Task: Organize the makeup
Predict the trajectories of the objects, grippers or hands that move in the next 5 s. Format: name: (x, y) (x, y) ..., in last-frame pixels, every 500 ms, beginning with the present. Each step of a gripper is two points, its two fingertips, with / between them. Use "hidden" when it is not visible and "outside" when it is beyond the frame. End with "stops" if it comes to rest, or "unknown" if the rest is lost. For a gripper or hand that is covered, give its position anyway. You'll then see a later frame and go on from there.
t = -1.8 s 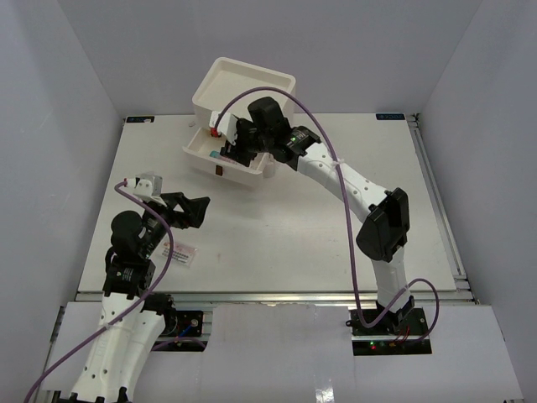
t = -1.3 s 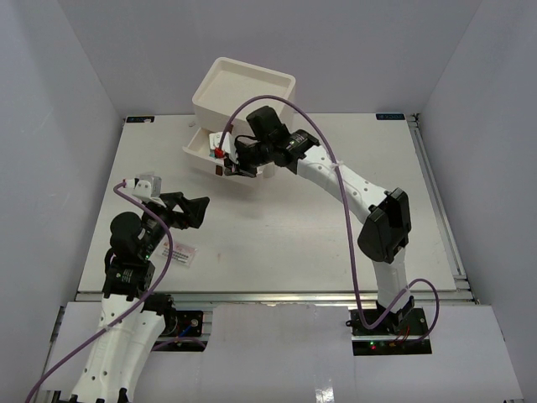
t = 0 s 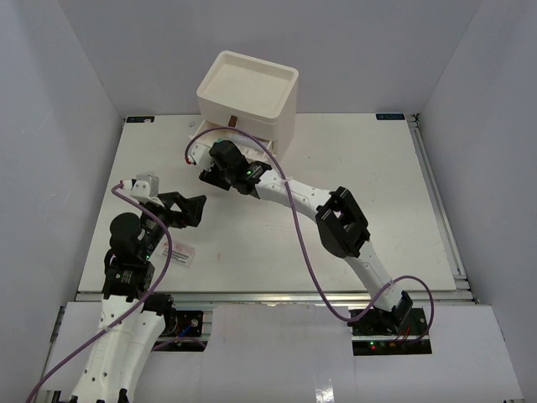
white drawer with brown handle: (234, 145) (247, 133) stops
white drawer with brown handle: hidden (248, 150) (248, 150) (248, 150) (248, 150) (248, 150) (246, 153) (242, 162) stops
robot's left gripper: (178, 192)/(204, 195) (179, 192)/(204, 195) (191, 192)/(214, 196) (227, 195)/(244, 193) (235, 162)/(251, 162) (239, 153)/(248, 154) (243, 156)/(244, 156) (230, 179)/(231, 179) (217, 180)/(238, 176) (154, 179)/(171, 162) (133, 182)/(156, 171)
robot's right gripper: (222, 175)/(230, 157) (242, 154)/(254, 136) (246, 169)/(250, 153) (303, 187)/(306, 174) (313, 183)/(316, 169) stops

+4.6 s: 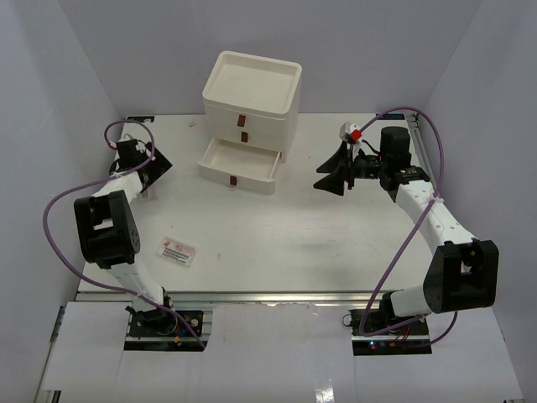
clear false eyelash pack: (146, 186) (146, 186) (146, 188) (149, 187) (180, 177) (215, 163) (230, 157) (243, 163) (248, 165) stops
robot's left gripper: (150, 181)/(168, 165) (131, 181)/(154, 171) (135, 183)/(157, 177) (138, 183)/(154, 176) (172, 180)/(184, 171) (205, 161)/(214, 150) (220, 147)/(227, 132) (218, 148)/(228, 128) (208, 145)/(225, 137) (154, 162)/(185, 169) (141, 183)/(174, 183)
robot's right gripper: (313, 184)/(316, 170) (313, 185)/(316, 170) (313, 185)/(316, 170) (313, 185)/(316, 170) (313, 185)/(316, 170) (313, 185)/(316, 170) (313, 186)/(316, 172) (313, 186)/(316, 172) (301, 198)/(302, 182) (210, 232)/(212, 213) (173, 264)/(182, 241)

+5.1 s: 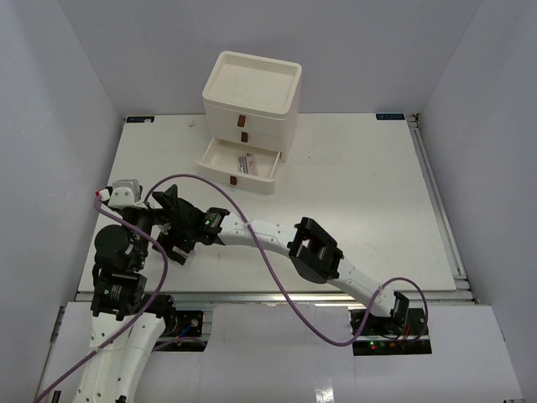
clear false eyelash pack: (178, 252) (176, 258) (175, 263) (173, 265) (174, 264) (190, 241) (208, 202) (234, 172) (246, 166) (246, 166) hidden
robot's right gripper: (172, 258)/(182, 235) (172, 258)/(184, 235) (169, 268)/(181, 246) (166, 273)/(178, 251) (172, 270)/(184, 248) (192, 253)/(200, 236) (213, 214)/(218, 194) (239, 172)/(246, 153) (244, 168)/(252, 146) (240, 185)/(241, 165) (235, 191)/(235, 188)

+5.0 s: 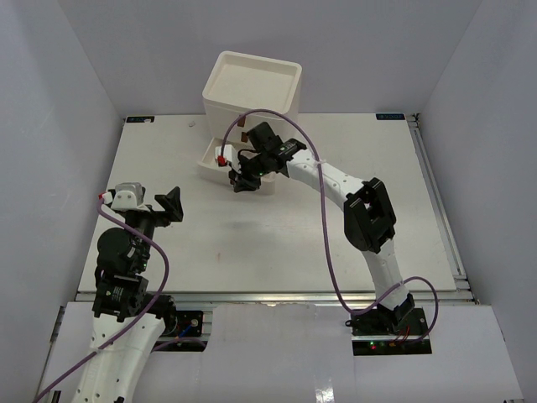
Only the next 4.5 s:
white drawer with brown handle: (240, 165) (242, 162) (246, 153) (248, 149) stops
robot's left gripper: (145, 186)/(177, 186) (146, 186)/(179, 187) (147, 186)/(180, 187) (148, 186)/(180, 187) (149, 186)/(181, 187) (151, 186)/(183, 187) (152, 186)/(184, 187) (167, 184)/(197, 188) (213, 184)/(233, 192) (216, 191)/(235, 199)
robot's right gripper: (234, 191)/(234, 188) (245, 184)/(247, 179) (245, 177)/(257, 157) (247, 169)/(259, 149) (248, 179)/(258, 157) (252, 180)/(261, 158) (261, 174)/(273, 154) (256, 188)/(264, 165) (321, 165)/(340, 147) (356, 192)/(380, 184)

